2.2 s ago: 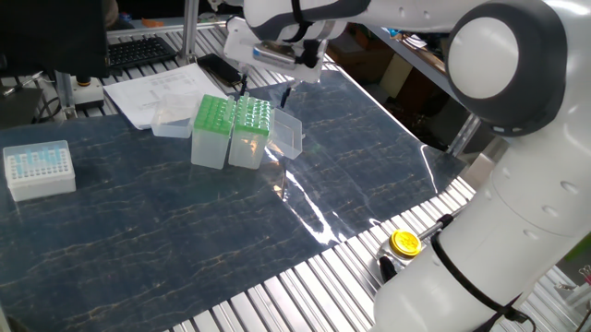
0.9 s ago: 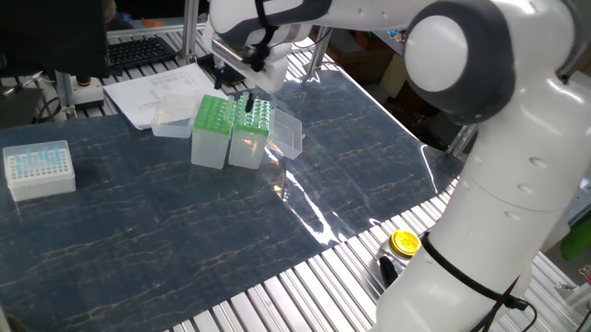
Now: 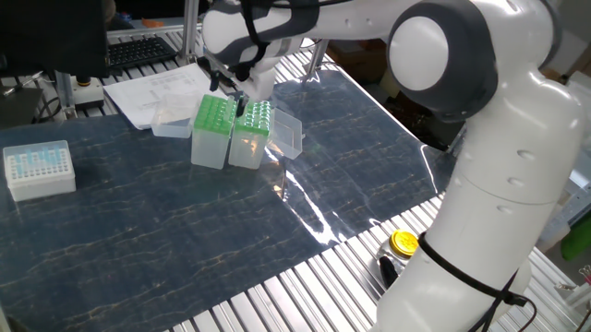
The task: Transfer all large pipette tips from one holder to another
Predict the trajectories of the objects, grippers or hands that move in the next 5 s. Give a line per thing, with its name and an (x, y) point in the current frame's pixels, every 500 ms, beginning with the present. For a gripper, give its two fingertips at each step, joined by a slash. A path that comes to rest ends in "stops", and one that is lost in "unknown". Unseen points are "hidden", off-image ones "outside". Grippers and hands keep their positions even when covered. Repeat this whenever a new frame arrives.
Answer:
gripper: (236, 115)/(214, 93) (234, 118)/(213, 96) (233, 122)/(213, 99) (233, 124)/(213, 101) (233, 125)/(213, 102) stops

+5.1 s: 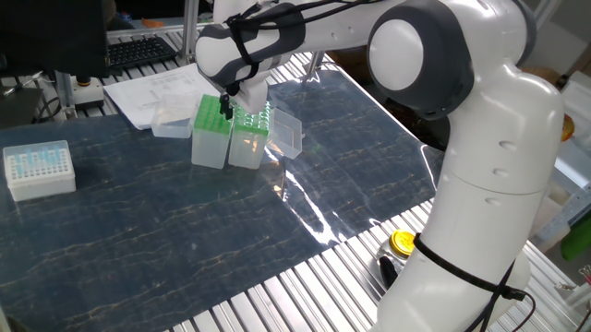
large clear pipette tip: (223, 131) (224, 129) (227, 120) (228, 112) (229, 101) (229, 91) (232, 84) (237, 79) (240, 77) (243, 75) (249, 72)
gripper: (236, 126)/(215, 106) (227, 116)/(225, 114) (230, 104)/(228, 102) (232, 90)/(231, 89) (230, 82)/(228, 80) (231, 70)/(229, 68) (236, 63)/(233, 62) (240, 59)/(238, 58) (243, 57)/(240, 56) (245, 56)/(243, 55) (250, 53)/(248, 53)

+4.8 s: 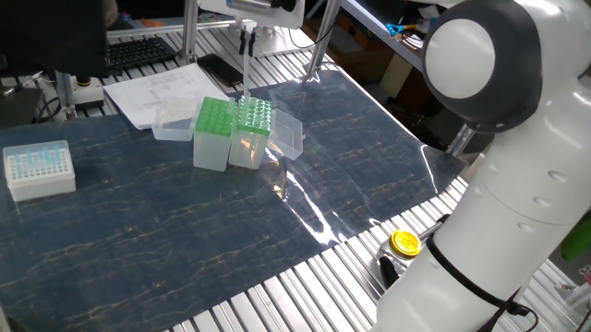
large clear pipette tip: (246, 74) (254, 70) (256, 72) (259, 75) (265, 81) (267, 87) stops
gripper: (247, 55)/(245, 54) (256, 50)/(253, 50) (259, 52)/(256, 52) (260, 54)/(258, 54) (268, 64)/(265, 64) (270, 70)/(267, 70) stops

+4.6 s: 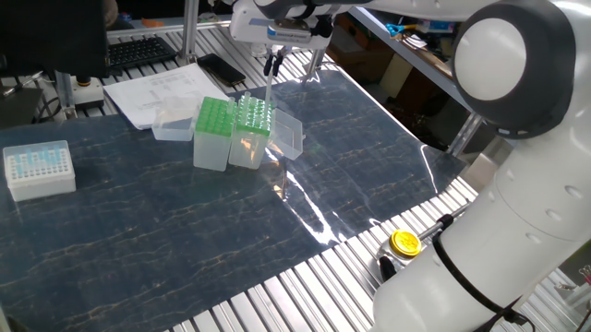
large clear pipette tip: (269, 91) (269, 90) (270, 90) (271, 93) (271, 97) (269, 104) (268, 110) (267, 111) (263, 125) stops
gripper: (271, 75)/(269, 75) (272, 73)/(269, 73) (273, 73)/(270, 73) (274, 77)/(271, 77) (273, 82)/(270, 82) (273, 89)/(271, 89) (271, 93)/(269, 93) (271, 93)/(268, 93) (271, 93)/(268, 93) (271, 93)/(268, 93) (284, 96)/(250, 91)

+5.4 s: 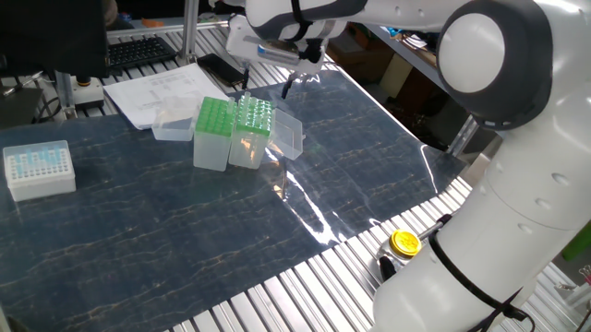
gripper: (282, 97)/(247, 90) (273, 97)/(239, 85) (263, 96)/(231, 80) (256, 95)/(228, 77) (247, 97)/(225, 76) (243, 100)/(223, 78) (241, 103)/(222, 80) (239, 104)/(221, 81) (237, 107)/(219, 84) (235, 112)/(217, 89) (234, 115)/(216, 92)

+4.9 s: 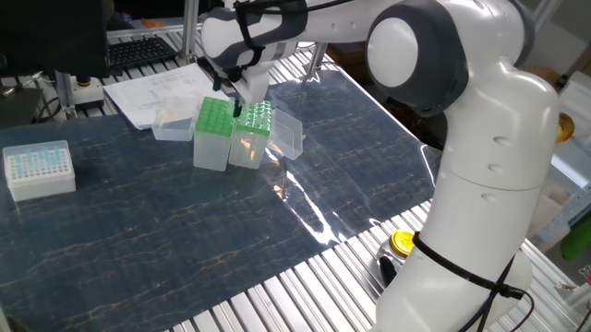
large clear pipette tip: (228, 124) (228, 124) (228, 124) (227, 124) (227, 124) (227, 124) (226, 124) (226, 123) (223, 117) (222, 113) (226, 105)
gripper: (234, 114)/(216, 92) (234, 116)/(217, 93) (234, 118)/(217, 95) (234, 117)/(217, 95) (234, 117)/(217, 95) (234, 117)/(217, 95) (234, 117)/(217, 95) (229, 110)/(223, 102) (223, 100)/(222, 99) (222, 96)/(221, 94) (225, 85)/(224, 84)

